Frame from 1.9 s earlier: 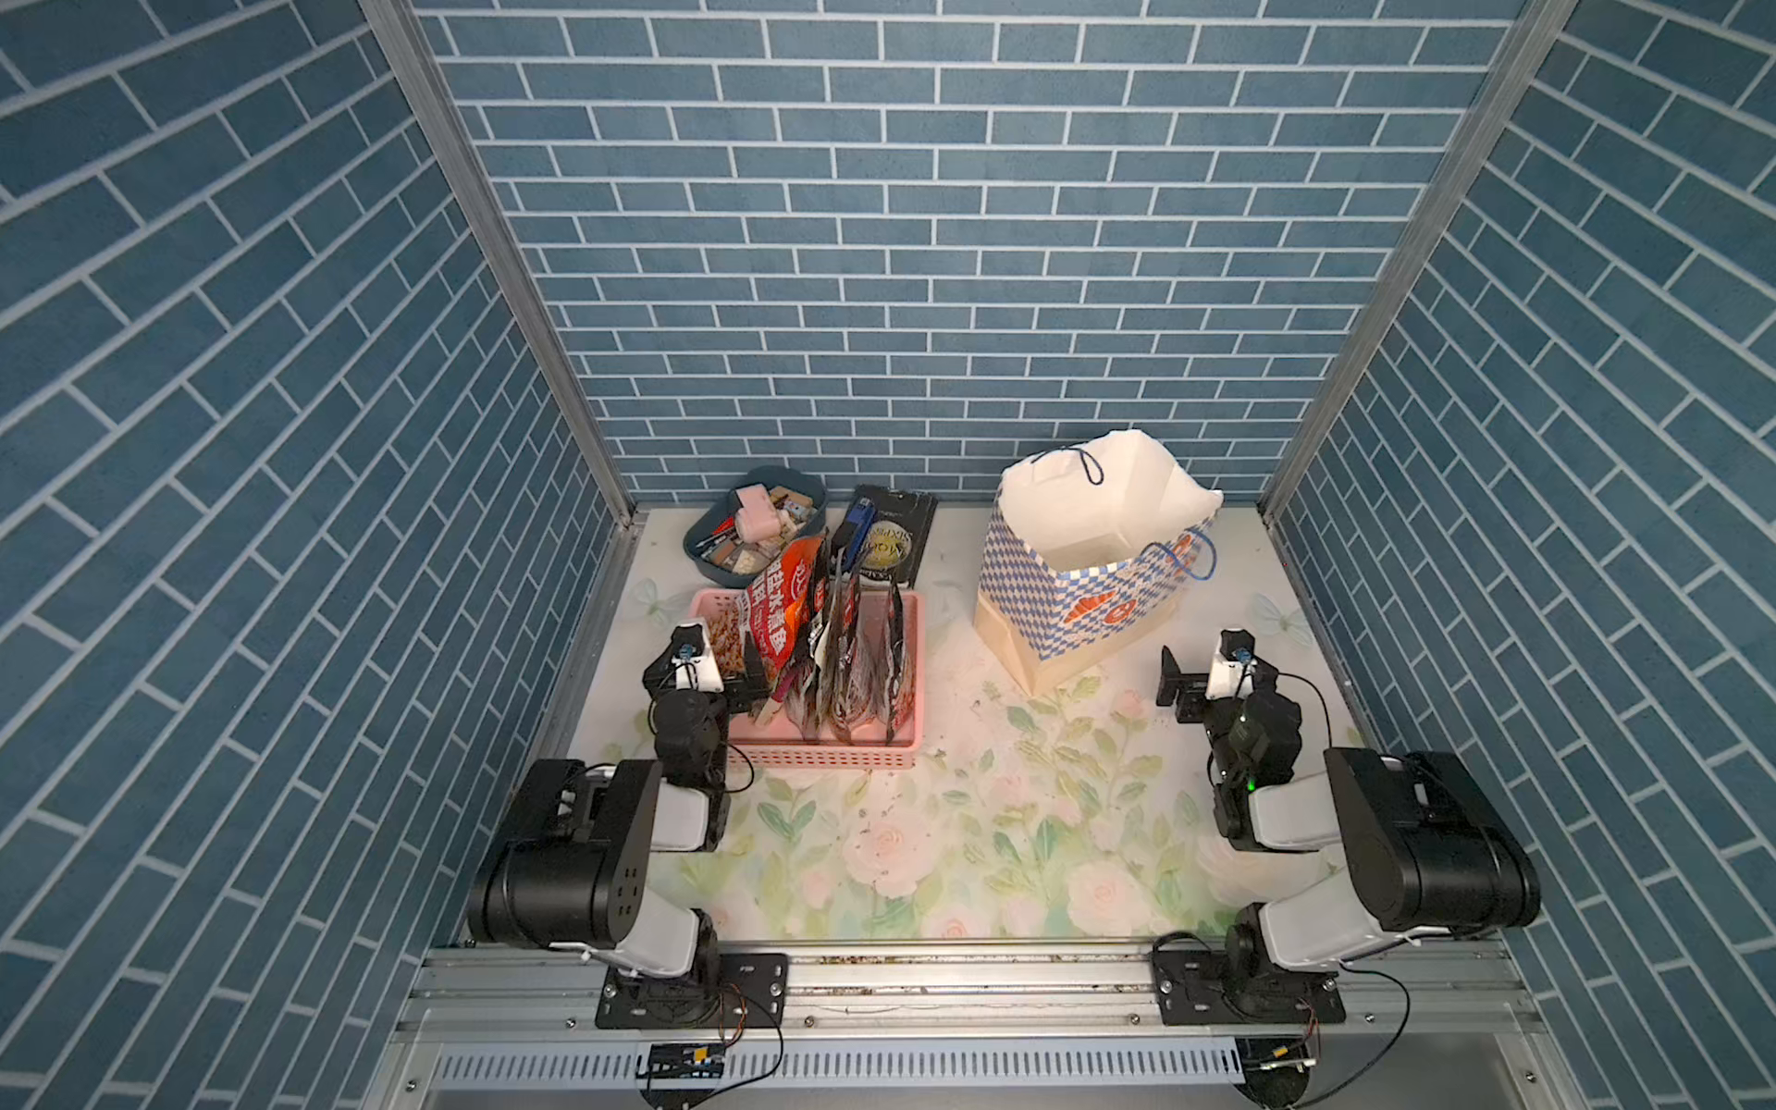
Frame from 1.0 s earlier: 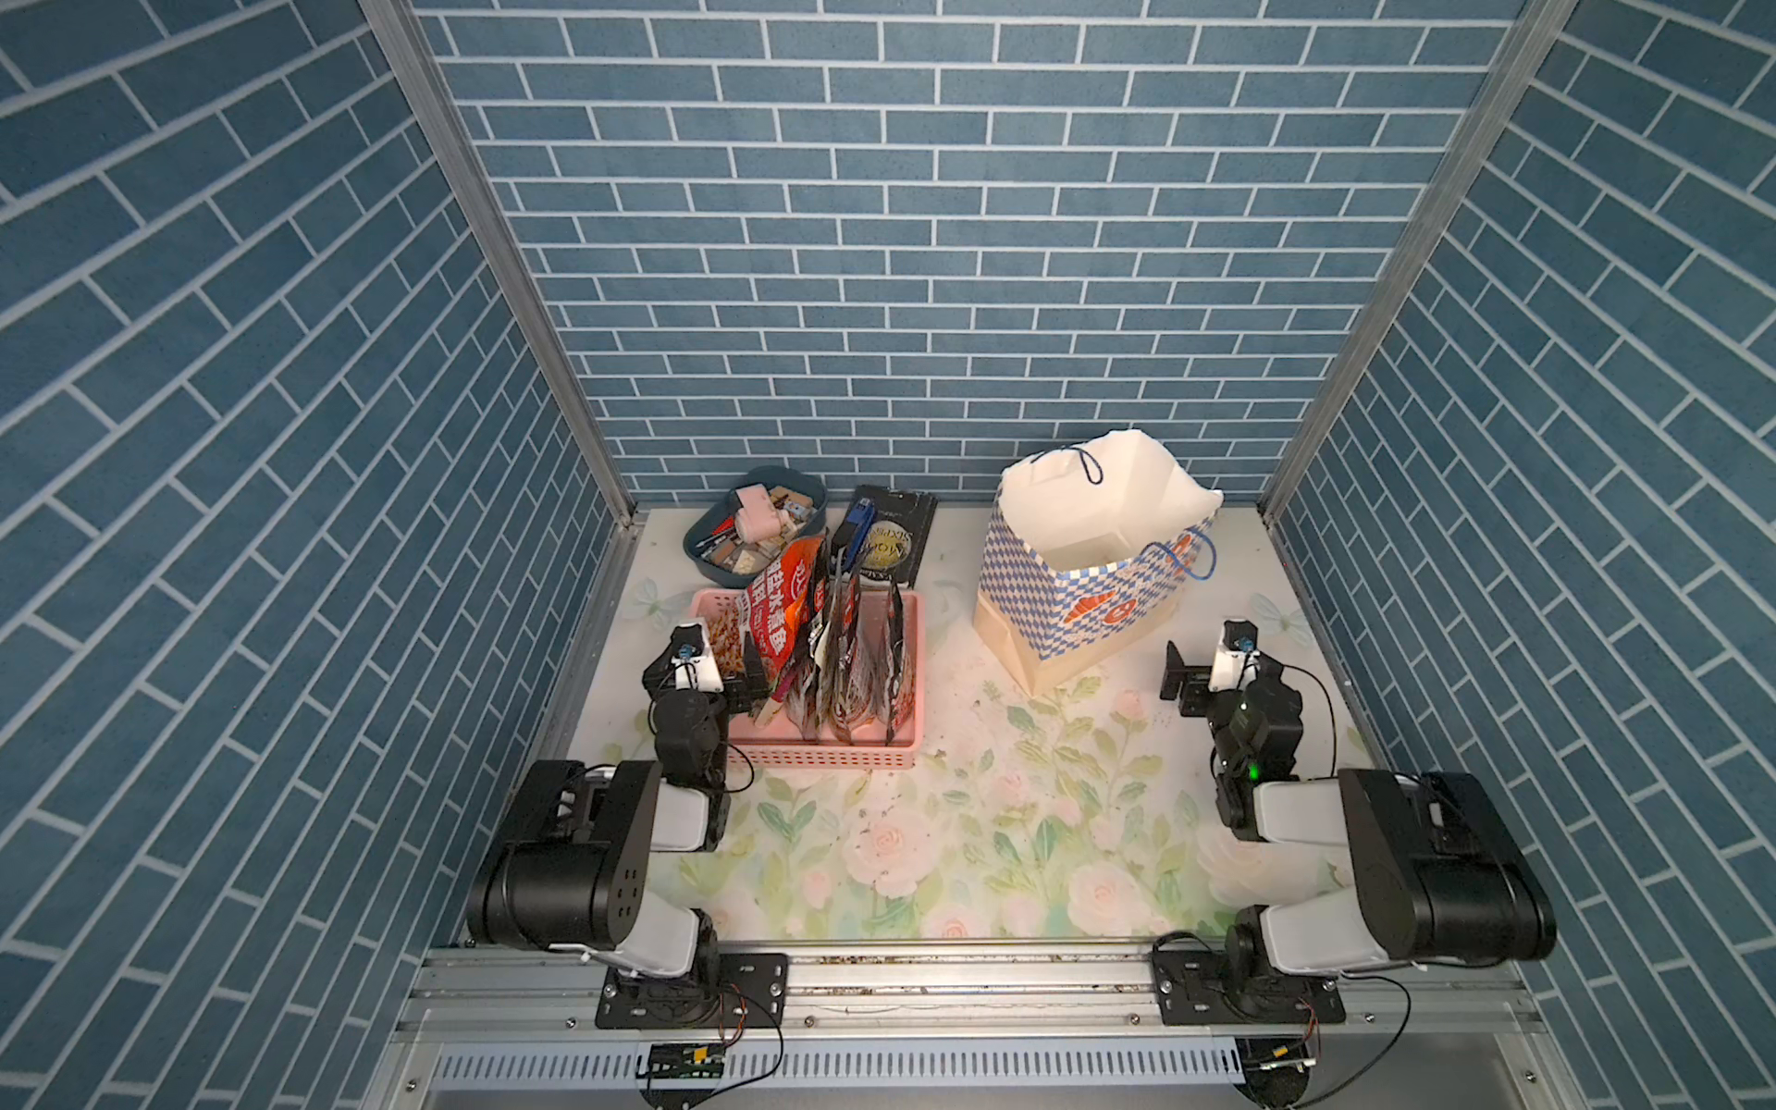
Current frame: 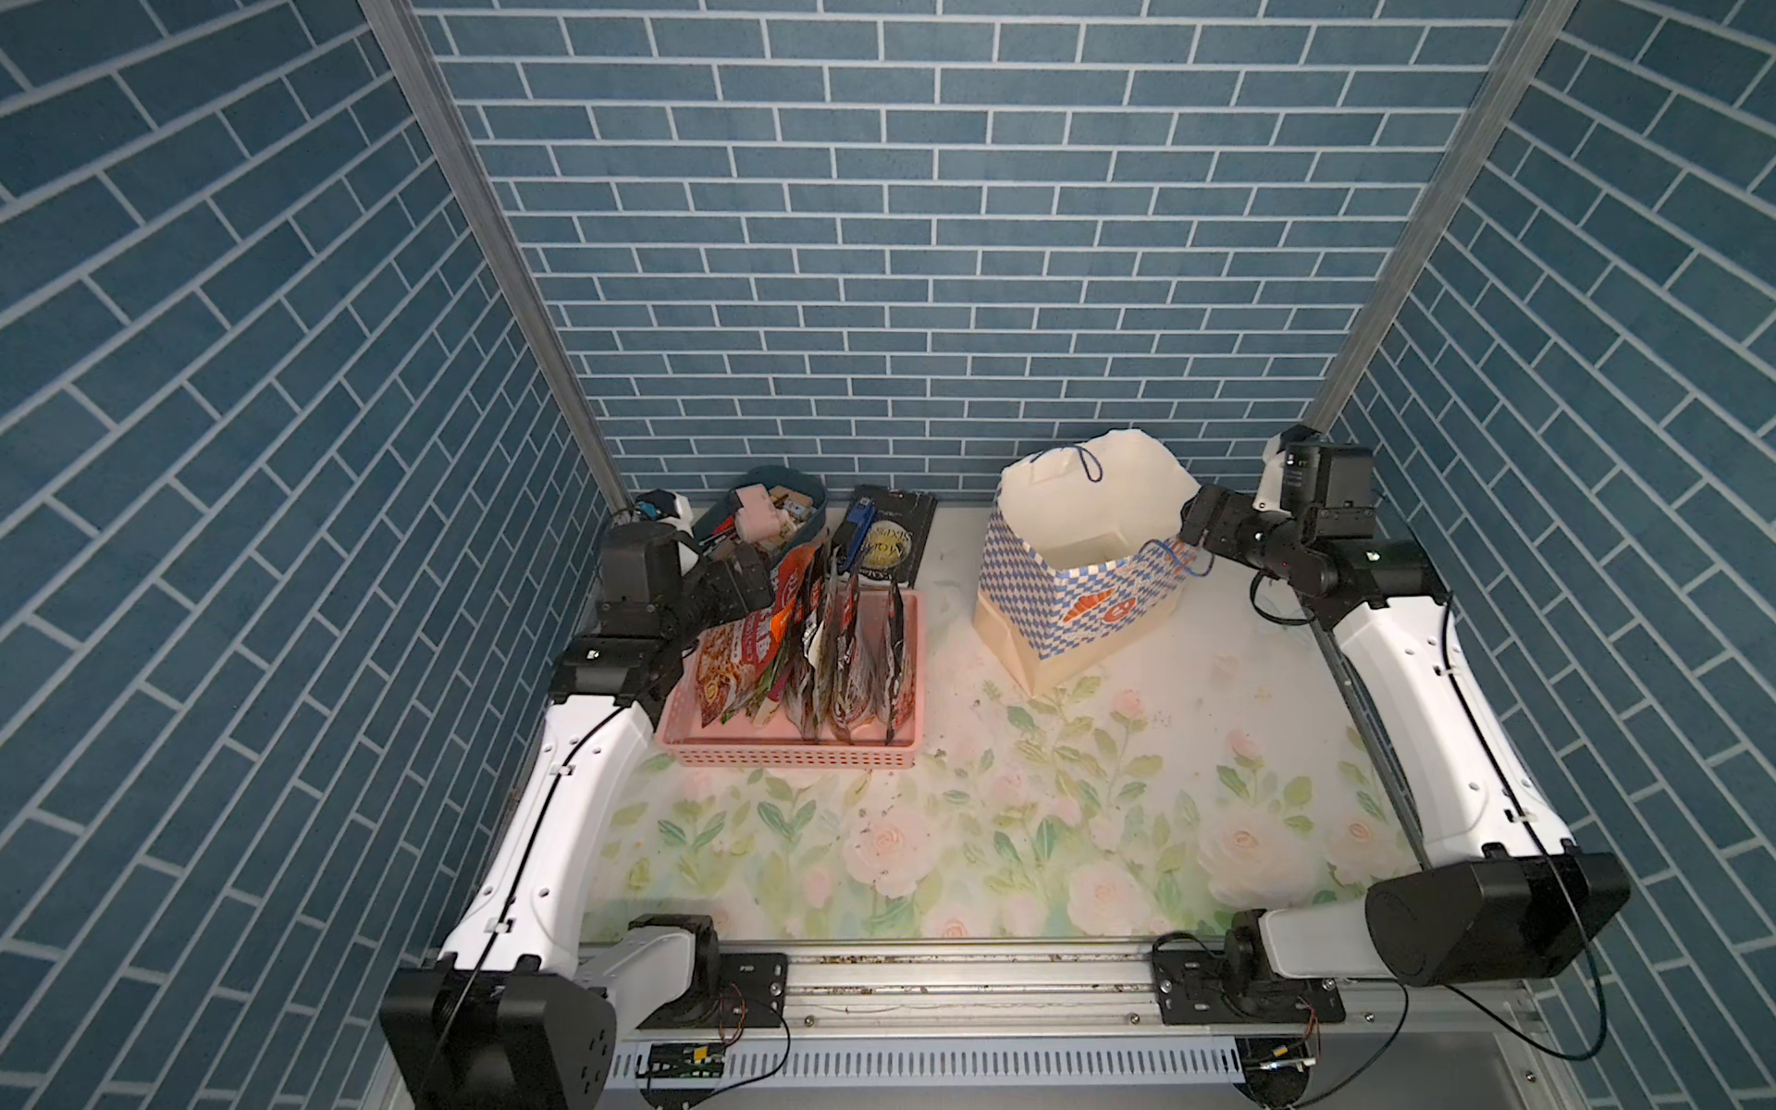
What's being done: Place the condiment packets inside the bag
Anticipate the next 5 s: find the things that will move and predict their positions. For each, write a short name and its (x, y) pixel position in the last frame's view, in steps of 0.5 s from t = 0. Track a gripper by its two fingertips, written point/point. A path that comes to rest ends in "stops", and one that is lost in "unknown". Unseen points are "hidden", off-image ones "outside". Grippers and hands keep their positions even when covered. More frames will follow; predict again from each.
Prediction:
blue checkered paper bag: (1093, 558) (1092, 559) (1089, 563) (1103, 638) (1071, 719) (1085, 708) (1098, 697) (1092, 701) (1091, 700) (1080, 681) (1075, 470)
robot's left gripper: (697, 579)/(767, 559) (713, 562)/(782, 550) (706, 556)/(779, 549) (712, 542)/(785, 541) (824, 552)/(891, 573) (916, 602)/(990, 629) (969, 695)/(1048, 730) (954, 684)/(1035, 712) (968, 675)/(1009, 685) (996, 647)/(998, 647) (991, 444)/(993, 443)
robot's right gripper: (1184, 510)/(1251, 534) (1171, 506)/(1222, 530) (1188, 524)/(1191, 526) (1186, 540)/(1188, 540) (1126, 602)/(1126, 602) (1136, 600)/(1137, 600) (1138, 596)/(1138, 596) (1139, 597)/(1139, 597) (1138, 601)/(1139, 601) (1163, 573)/(1220, 592) (1303, 561)/(1377, 589)

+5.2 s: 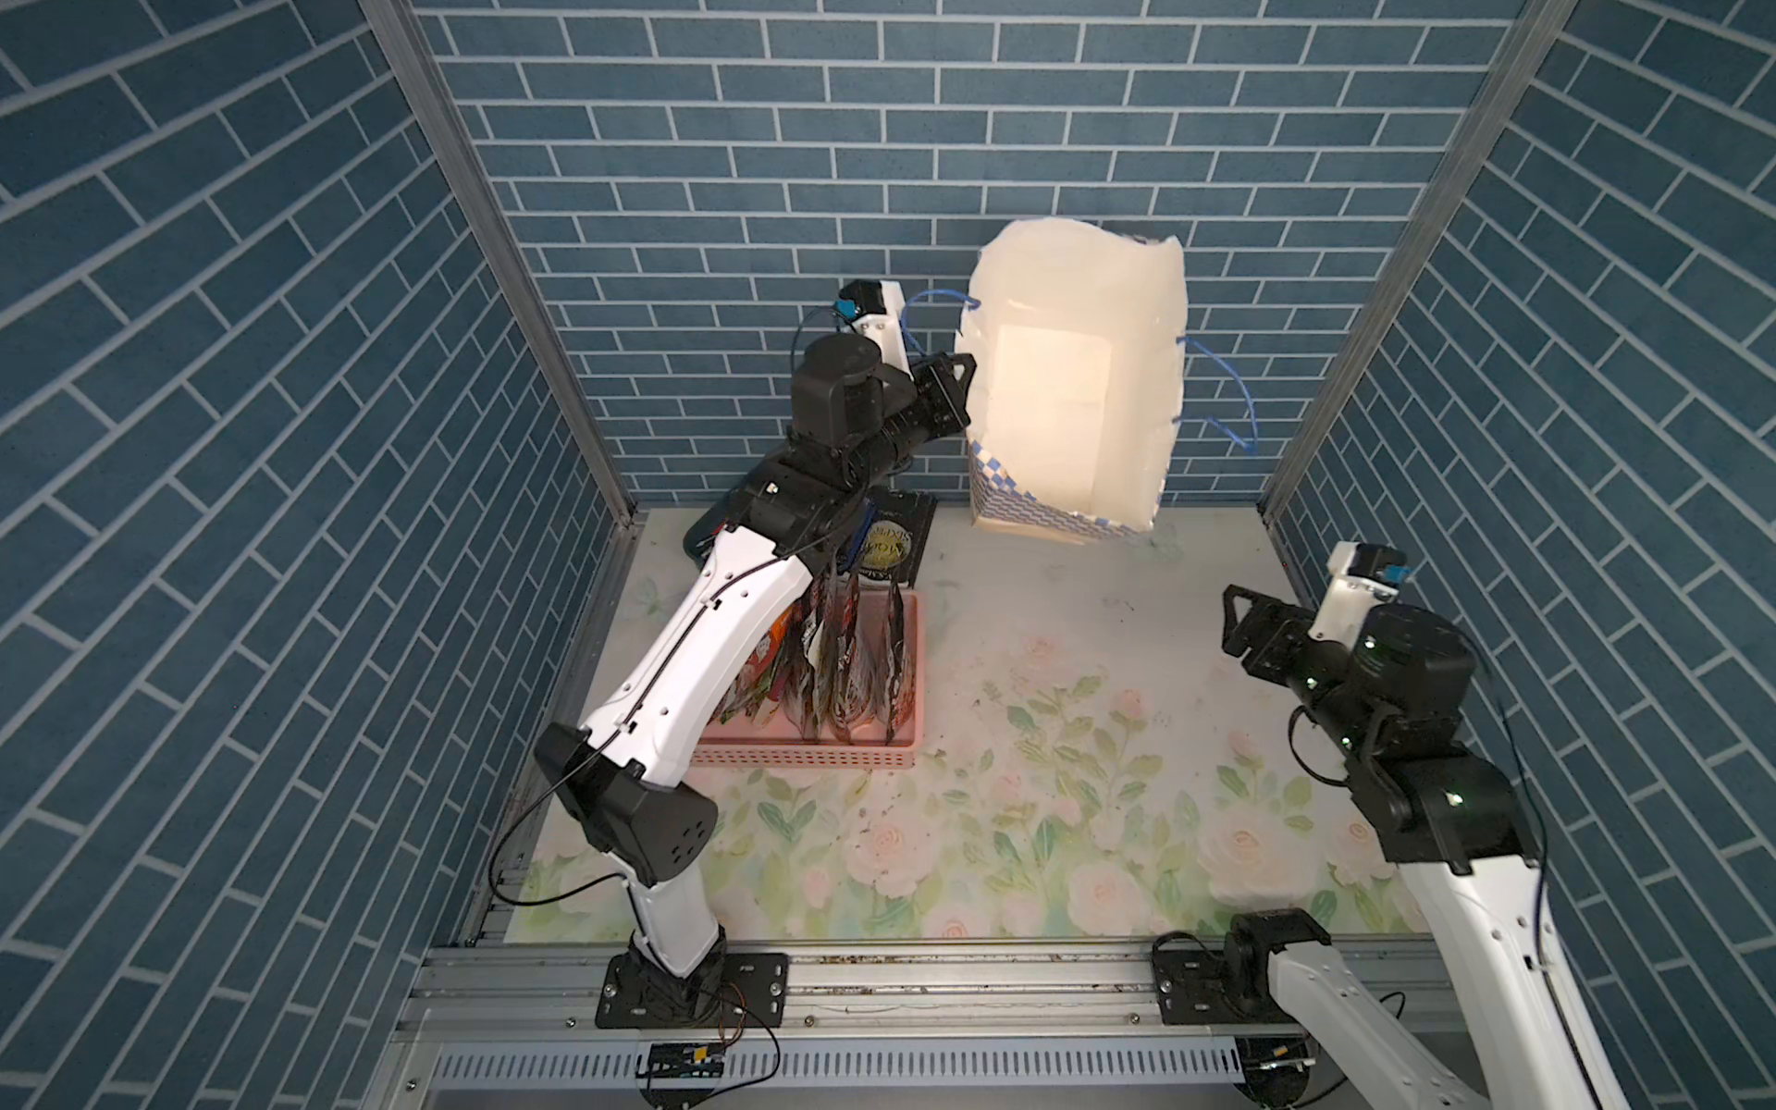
blue checkered paper bag: (1074, 377) (852, 312) (683, 300) (613, 358) (613, 380) (652, 417) (821, 510) (939, 612) (941, 608) (937, 619) (933, 632)
pink plastic basket: (796, 677) (796, 677) (796, 677) (796, 677) (813, 673) (940, 643) (1107, 610) (1131, 577) stops
dark green condiment packet: (894, 660) (891, 660) (888, 660) (891, 660) (907, 655) (1032, 616) (1204, 600) (1218, 568) stops
red and brown condiment packet: (863, 658) (863, 658) (863, 658) (863, 658) (878, 652) (994, 611) (1175, 590) (1193, 557) stops
green and white condiment packet: (838, 655) (838, 655) (838, 655) (838, 655) (851, 651) (951, 618) (1147, 588) (1165, 552) stops
robot's left gripper: (966, 360)/(968, 359) (745, 315)/(746, 314) (579, 284)/(581, 282) (520, 349)/(522, 348) (511, 373)/(514, 372) (562, 393)/(565, 392) (736, 472)/(738, 471) (873, 562)/(875, 561) (863, 565)/(864, 564) (838, 599)/(866, 578) (823, 542)/(885, 526)
robot's right gripper: (1226, 592)/(1282, 612) (993, 637)/(1027, 646) (901, 622)/(918, 630) (909, 619)/(933, 629) (912, 629)/(916, 630) (1043, 608)/(1047, 609) (1225, 604)/(1229, 607) (1229, 559)/(1233, 562) (1245, 518)/(1277, 537) (1292, 502)/(1338, 528) (1264, 530)/(1315, 552)

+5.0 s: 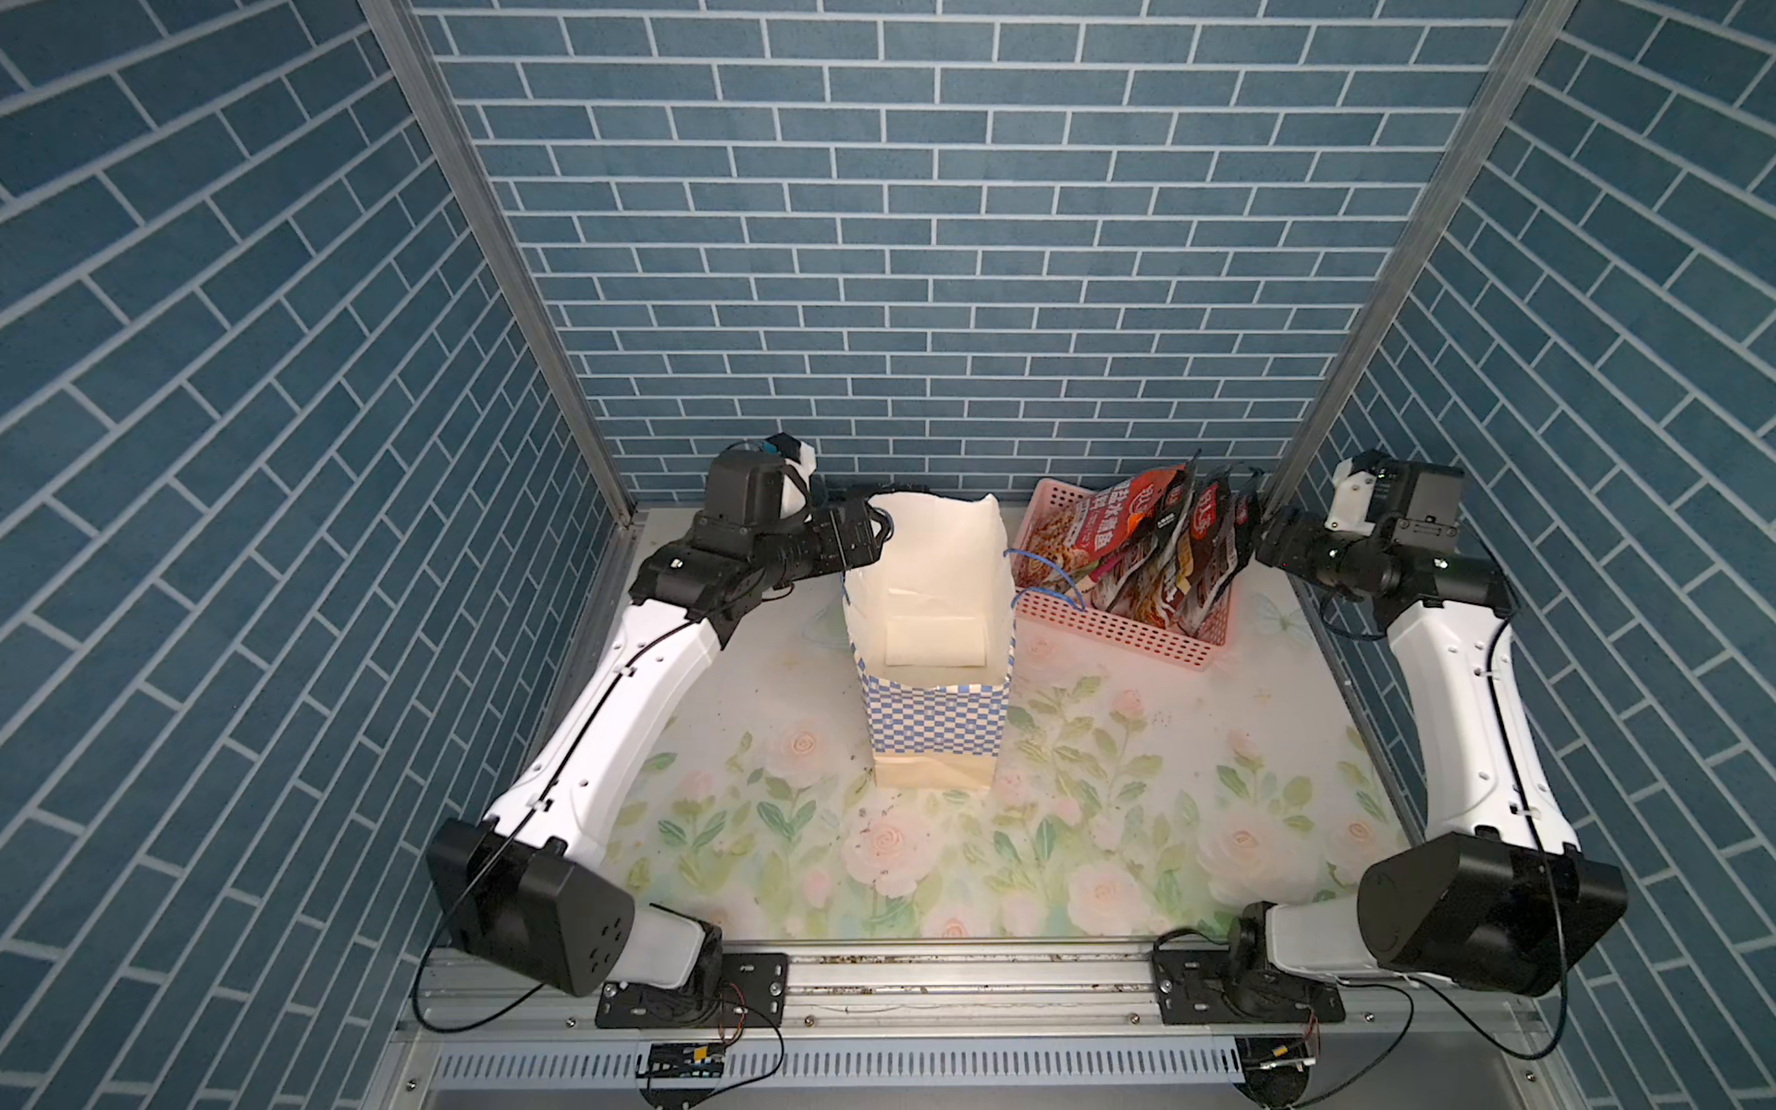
robot's left gripper: (824, 541)/(888, 526) (824, 533)/(884, 531) (830, 554)/(894, 556) (800, 513)/(872, 524) (841, 483)/(916, 509) (792, 518)/(858, 529) (800, 496)/(853, 495) (789, 523)/(828, 523) (719, 502)/(801, 500) (744, 507)/(821, 519) (777, 538)/(844, 563)
robot's right gripper: (1258, 534)/(1309, 556) (1243, 576)/(1296, 597) (1227, 582)/(1283, 601) (1178, 561)/(1241, 569) (1170, 571)/(1232, 579) (1126, 621)/(1182, 622) (1008, 646)/(1053, 640) (997, 600)/(1032, 603) (996, 589)/(998, 588) stops

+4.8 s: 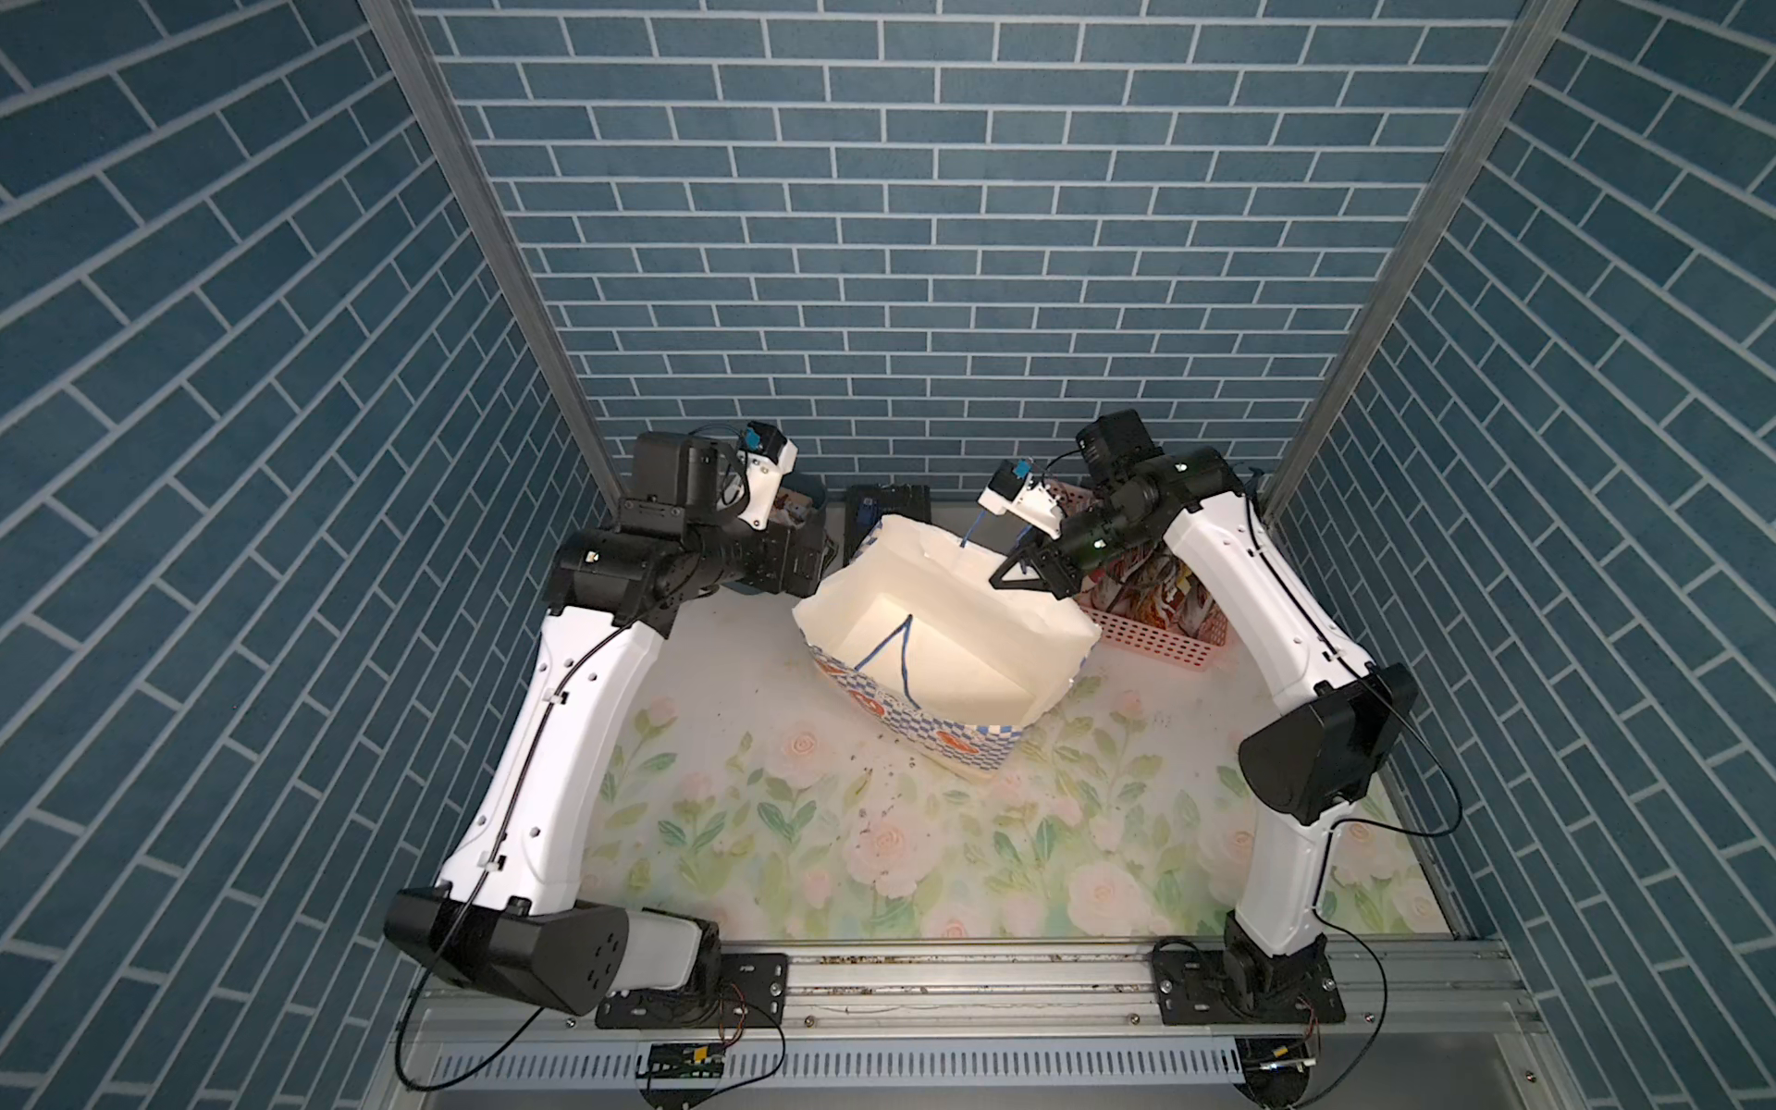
blue checkered paper bag: (943, 641) (954, 664) (957, 672) (957, 672) (920, 663) stops
dark green condiment packet: (1221, 563) (1221, 563) (1221, 563) (1221, 563) (1221, 563) (1221, 563) (1223, 565) (1271, 513) (1188, 419) (988, 427) (979, 511)
robot's left gripper: (764, 528)/(835, 550) (799, 551)/(859, 572) (823, 588)/(873, 604) (852, 581)/(853, 582) (796, 591)/(797, 591) (796, 597)/(798, 597) (799, 599)/(804, 599) (792, 597)/(823, 595) stops
robot's right gripper: (991, 586)/(992, 583) (982, 589)/(996, 563) (1055, 582)/(1108, 538) (1215, 534)/(1292, 551) (1245, 544)/(1301, 567) (1240, 502)/(1277, 517) (1242, 528)/(1243, 528) (1297, 471)/(1299, 472) (1186, 350)/(1187, 350) (963, 399)/(964, 399) (938, 519)/(938, 519)

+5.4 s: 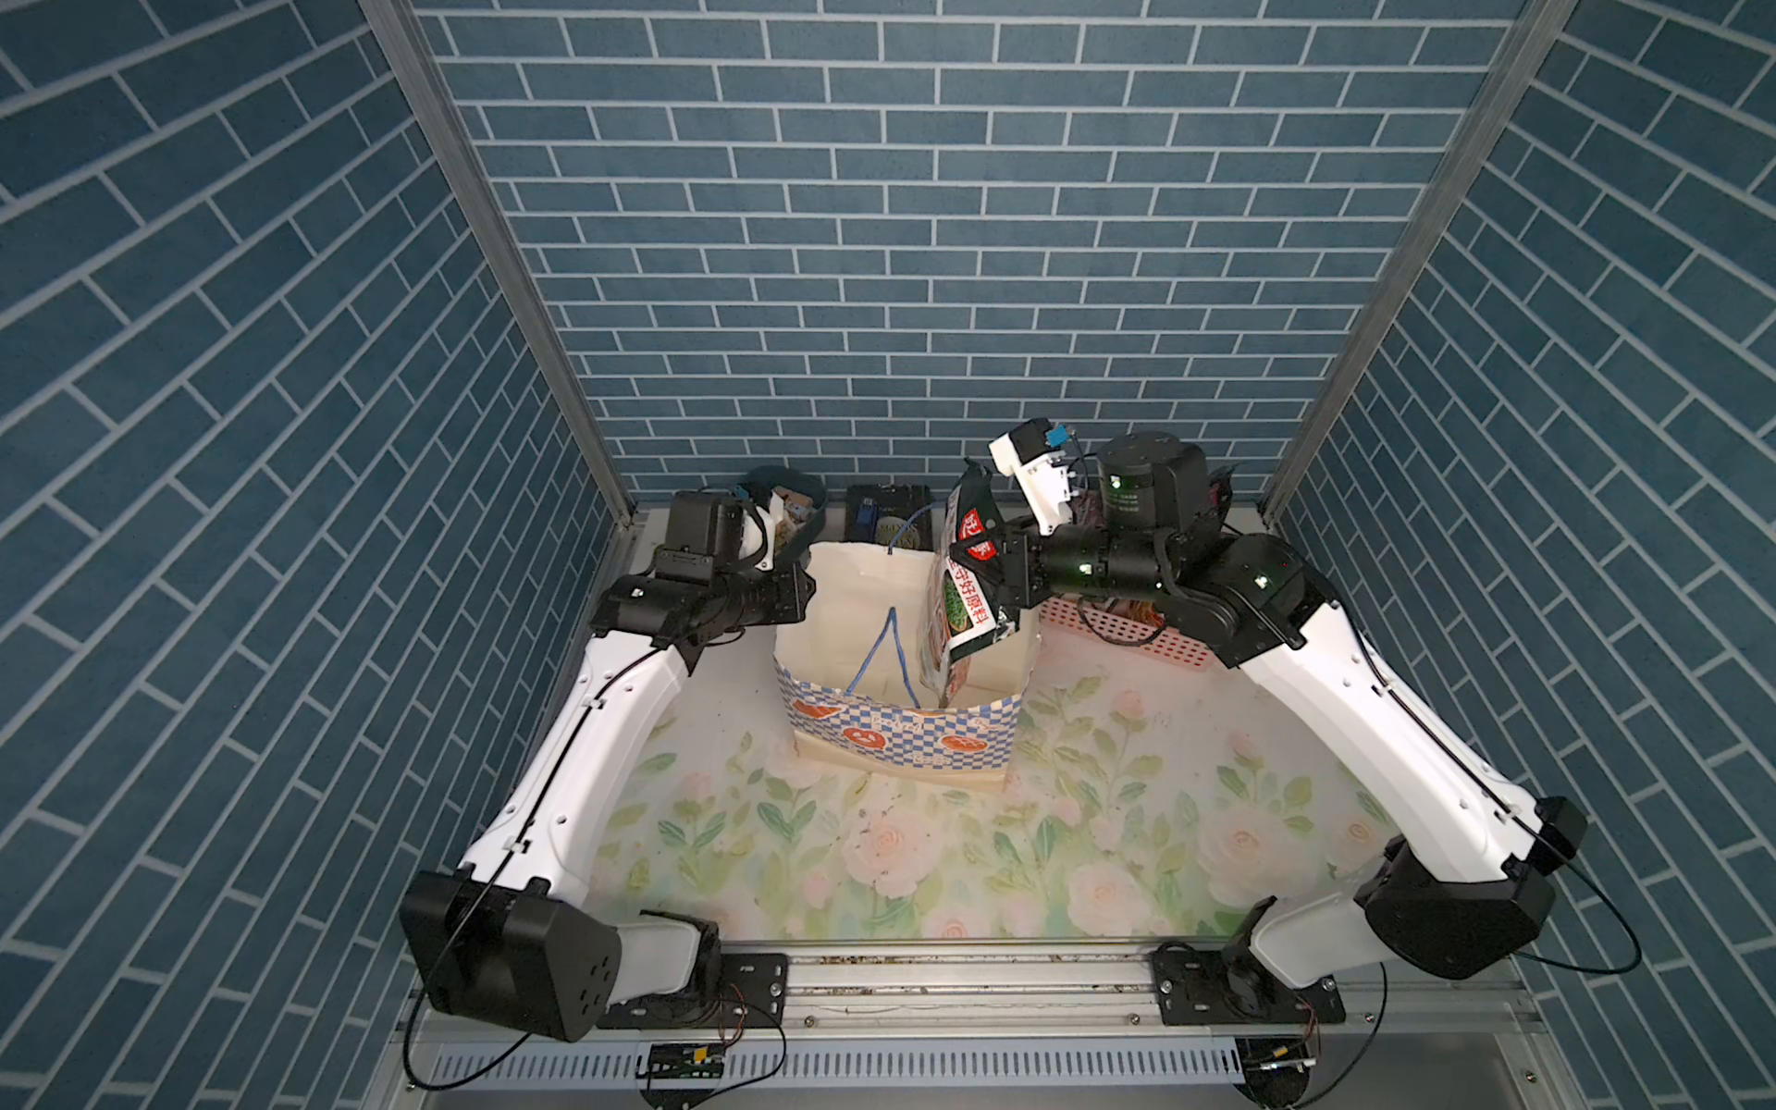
blue checkered paper bag: (907, 658) (905, 656) (907, 662) (923, 674) (940, 675) (949, 672) stops
dark green condiment packet: (971, 577) (986, 604) (1001, 630) (1020, 662) (1031, 680) stops
red and brown condiment packet: (1190, 555) (1190, 555) (1190, 555) (1190, 555) (1190, 555) (1190, 555) (1190, 555) (1190, 555) (1193, 556) (1195, 562) (1204, 513)
robot's left gripper: (798, 587)/(815, 586) (802, 585)/(815, 584) (807, 589)/(816, 589) (809, 610)/(813, 610) (809, 612)/(834, 609) (838, 599)/(867, 598) (842, 603)/(861, 603) stops
robot's right gripper: (952, 552)/(953, 552) (985, 580)/(987, 580) (999, 598)/(1001, 598) (1015, 627)/(1016, 627) (1035, 650)/(1036, 651) (1050, 660)/(1052, 660) (1035, 607)/(1082, 614) (1249, 534)/(1300, 559) (1212, 522)/(1243, 536) (1209, 541)/(1210, 541) (1221, 505)/(1222, 506)

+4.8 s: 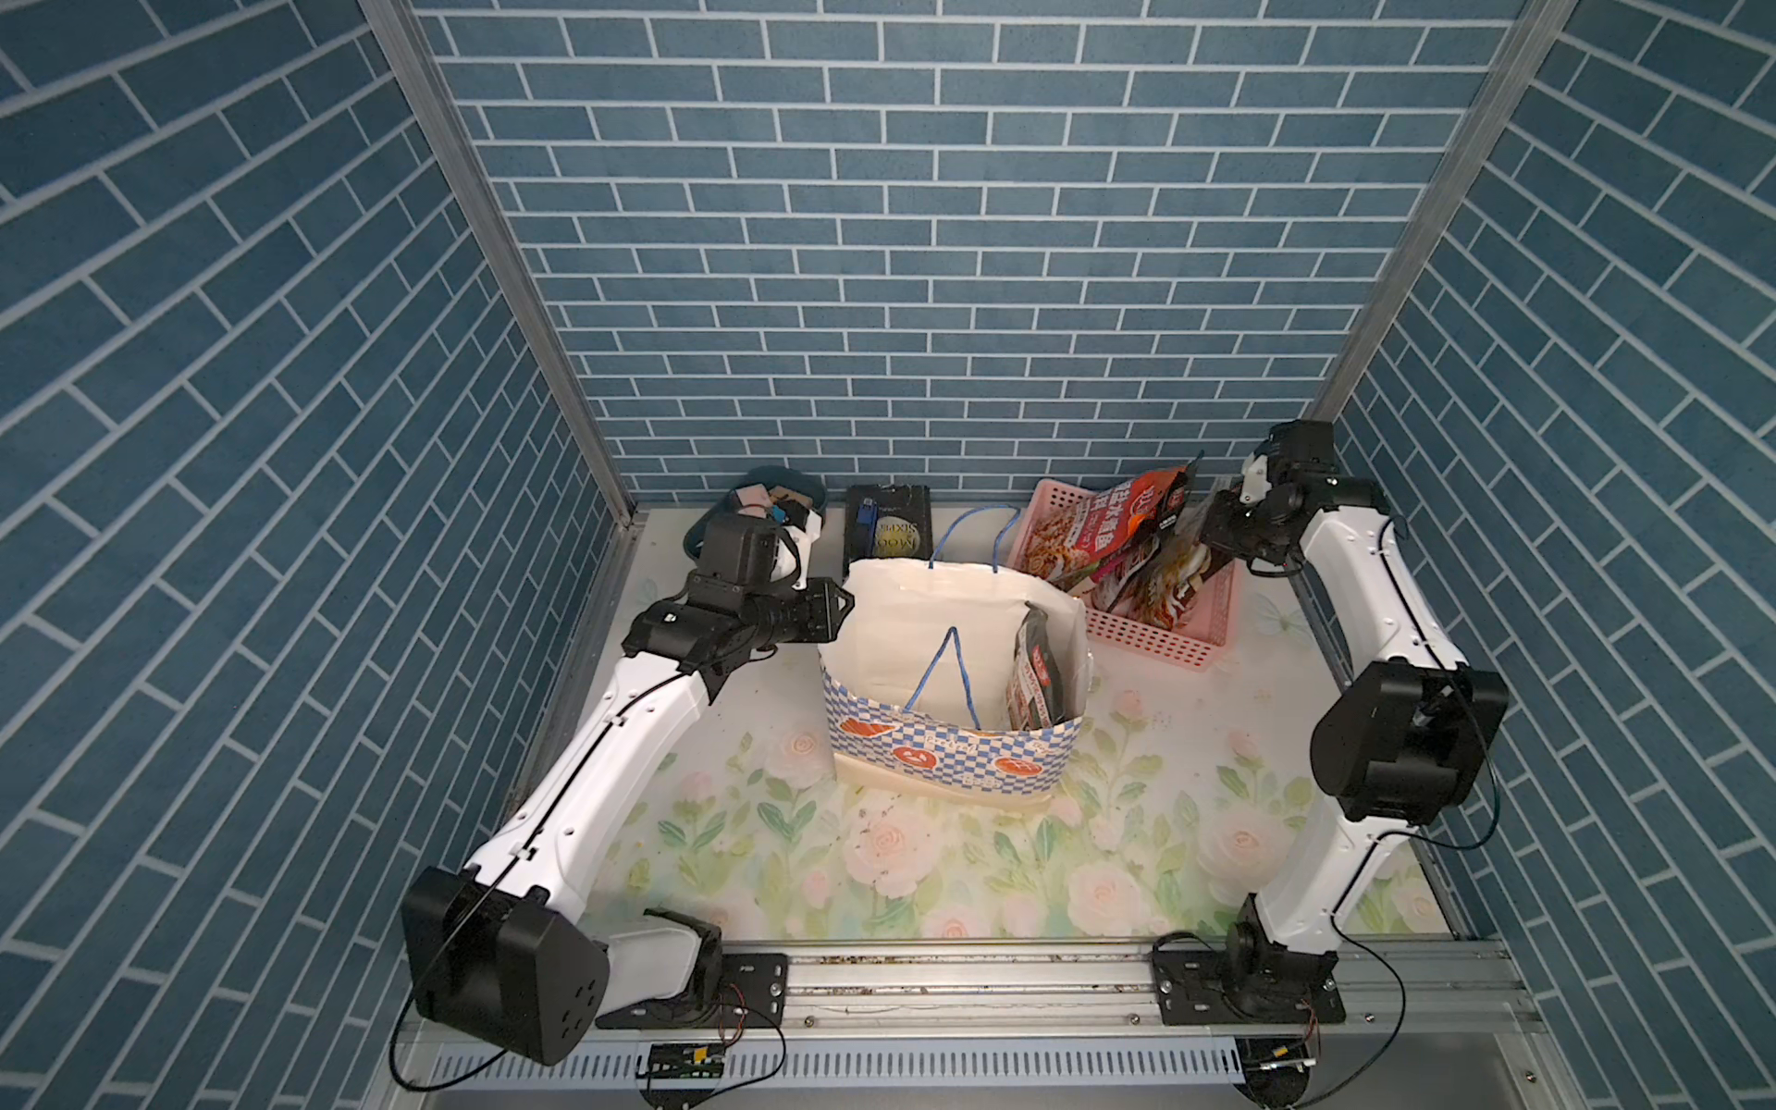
red and brown condiment packet: (1193, 566) (1215, 452) (1111, 505) (1015, 527) (994, 565) (1016, 586) (1012, 609) (1023, 642) (1019, 662) (1010, 674) (1002, 672)
green and white condiment packet: (1171, 561) (1182, 505) (1217, 599) stops
robot's right gripper: (1211, 536)/(1212, 537) (1209, 428)/(1210, 428) (1107, 442)/(1108, 442) (1013, 490)/(1013, 490) (994, 564)/(995, 564) (1010, 564)/(1011, 564) (1007, 588)/(1007, 587) (1017, 630)/(1017, 630) (1014, 657)/(1015, 657) (1019, 670)/(1042, 668) (1126, 574)/(1173, 587)

